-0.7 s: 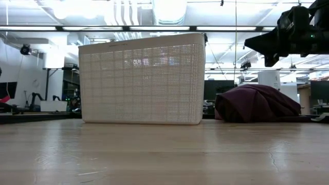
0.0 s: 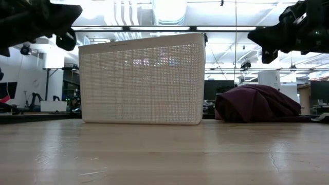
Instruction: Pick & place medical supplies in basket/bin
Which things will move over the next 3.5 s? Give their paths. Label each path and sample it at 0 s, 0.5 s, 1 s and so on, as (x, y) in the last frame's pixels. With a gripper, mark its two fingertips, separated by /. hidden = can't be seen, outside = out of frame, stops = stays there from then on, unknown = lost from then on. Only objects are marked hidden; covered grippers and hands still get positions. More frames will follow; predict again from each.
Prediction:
robot's left gripper: (76, 4)/(76, 4) (78, 22)/(78, 22) (81, 35)/(81, 35) stops
robot's right gripper: (247, 35)/(247, 36) (248, 41)/(247, 43) (248, 49)/(247, 50) stops

